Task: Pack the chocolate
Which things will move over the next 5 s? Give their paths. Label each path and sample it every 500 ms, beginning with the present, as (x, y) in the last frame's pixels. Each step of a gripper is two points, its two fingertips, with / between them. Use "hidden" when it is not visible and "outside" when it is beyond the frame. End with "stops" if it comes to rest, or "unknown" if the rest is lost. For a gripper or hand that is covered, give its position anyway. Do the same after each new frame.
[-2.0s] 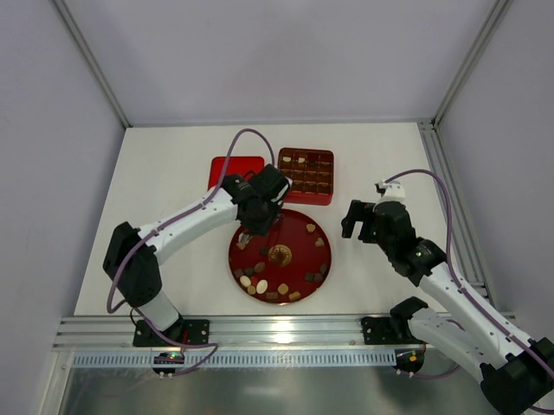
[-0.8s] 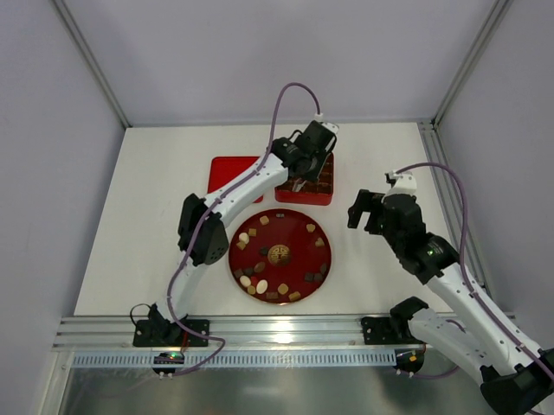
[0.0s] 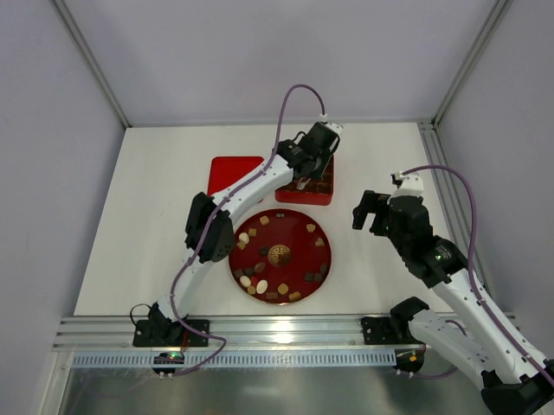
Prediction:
metal tongs: (313, 174) (312, 175) (311, 173) (301, 171) (267, 202) (237, 241) (233, 256) (240, 259) (241, 260) (241, 259) (242, 256)
dark chocolate piece: (264, 252) (264, 252) (264, 252) (264, 252) (264, 252) (264, 252) (264, 252) (264, 252) (264, 253) (266, 258) (269, 266)
robot's left gripper: (312, 169)/(318, 172) (311, 171)/(319, 174) (311, 170)/(319, 174) (306, 157)/(314, 161) (264, 200)/(273, 203) (232, 242)/(241, 246) (230, 255)/(240, 260) (236, 258)/(246, 263) (238, 260)/(246, 265) (240, 256)/(247, 260) (239, 254)/(247, 259)
robot's right gripper: (355, 209)/(387, 213) (356, 209)/(387, 213) (356, 209)/(387, 213) (354, 208)/(385, 212) (347, 212)/(377, 214) (343, 217)/(372, 219) (343, 217)/(372, 220) (343, 219)/(372, 222) stops

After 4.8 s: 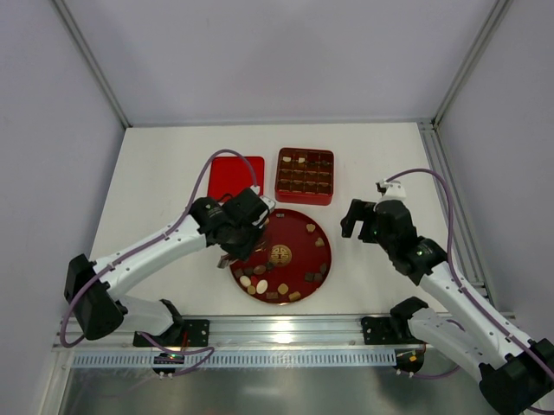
metal tongs: (242, 254) (242, 258) (245, 265) (246, 268) (247, 265) (248, 262) (248, 260) stops
dark chocolate piece: (269, 266) (269, 266) (269, 266) (269, 263) (269, 261) (269, 258) (268, 256) (268, 255) (269, 252) stops
robot's left gripper: (241, 253)/(248, 257) (237, 257)/(247, 263) (239, 264)/(249, 272) (239, 268)/(248, 276) (241, 265)/(248, 271) (244, 260)/(252, 266) (244, 258)/(252, 265) (244, 259)/(251, 265) (246, 256)/(253, 262) stops

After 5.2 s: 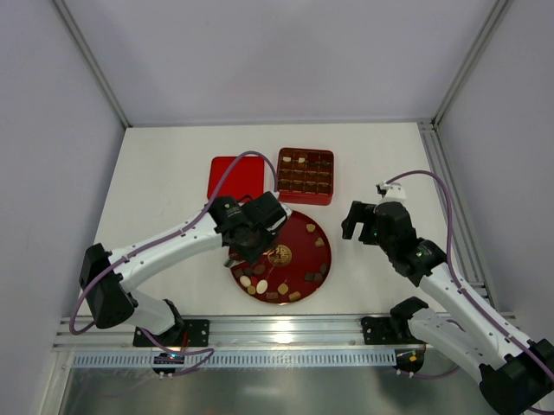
metal tongs: (249, 256) (249, 253) (250, 241) (258, 218) (269, 191) (273, 179) (274, 180) (274, 180) (273, 179) (272, 174) (250, 197)
dark chocolate piece: (269, 250) (269, 246) (272, 230) (277, 214) hidden hidden hidden hidden hidden (286, 171) (286, 171)
robot's left gripper: (246, 254)/(253, 260) (246, 252)/(252, 257) (248, 242)/(254, 247) (256, 218)/(263, 222) (268, 183)/(274, 186) (270, 178)/(276, 180) (271, 178)/(277, 181) (270, 178)/(278, 181) (269, 177)/(279, 181) (268, 174)/(278, 177) (244, 193)/(254, 197)

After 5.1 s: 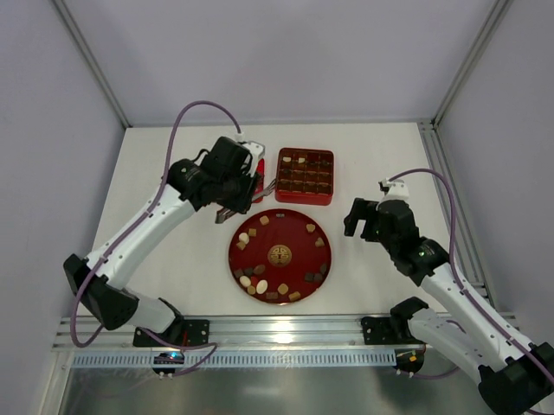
metal tongs: (246, 201) (228, 252) (233, 268) (236, 271) stops
robot's left gripper: (239, 202)/(249, 207) (222, 253)/(232, 259) (230, 266)/(239, 273) (231, 268)/(241, 275) (232, 269)/(241, 276) stops

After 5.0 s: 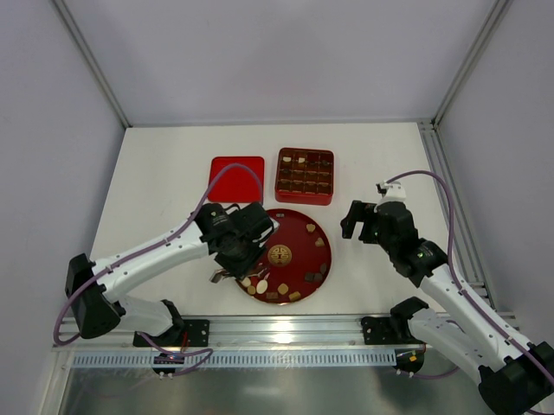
metal tongs: (239, 272) (245, 258) (251, 244) (260, 224) (275, 196) (288, 172) (288, 173) (288, 175) (286, 174) (284, 172) (219, 159)
brown oval chocolate: (261, 273) (266, 255) (272, 235) (276, 222) hidden hidden hidden hidden hidden (299, 171) (299, 171)
robot's left gripper: (234, 271)/(243, 279) (235, 273)/(242, 278) (240, 261)/(246, 265) (261, 208)/(268, 211) (287, 171)/(293, 173) (286, 170)/(292, 172) (286, 170)/(292, 173) (285, 173)/(291, 176) (284, 173)/(292, 176) (284, 172)/(292, 176) (216, 152)/(226, 152)

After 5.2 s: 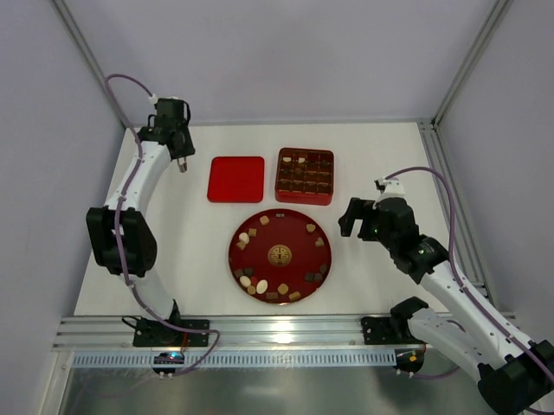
metal tongs: (177, 152) (179, 183) (177, 201) stops
red square lid: (236, 179) (236, 179) (236, 179) (236, 179) (236, 179) (236, 179) (236, 179) (236, 178) (233, 177) (231, 173) (229, 169)
robot's left gripper: (179, 154)/(188, 152) (174, 198)/(184, 195) (168, 206)/(189, 200) (159, 197)/(184, 189) (188, 164)/(204, 159) (204, 178)/(216, 175) (208, 176)/(213, 174) (211, 175)/(211, 175) (205, 174)/(205, 174) (204, 172)/(204, 172) (203, 168)/(203, 168)
robot's right gripper: (340, 219)/(369, 221) (337, 218)/(364, 219) (336, 223)/(363, 224) (335, 224)/(362, 225) (314, 189)/(340, 191) (276, 160)/(298, 162) (250, 160)/(270, 162) (245, 161)/(265, 163) (241, 165)/(261, 166) (240, 169)/(260, 171) (238, 170)/(257, 172)

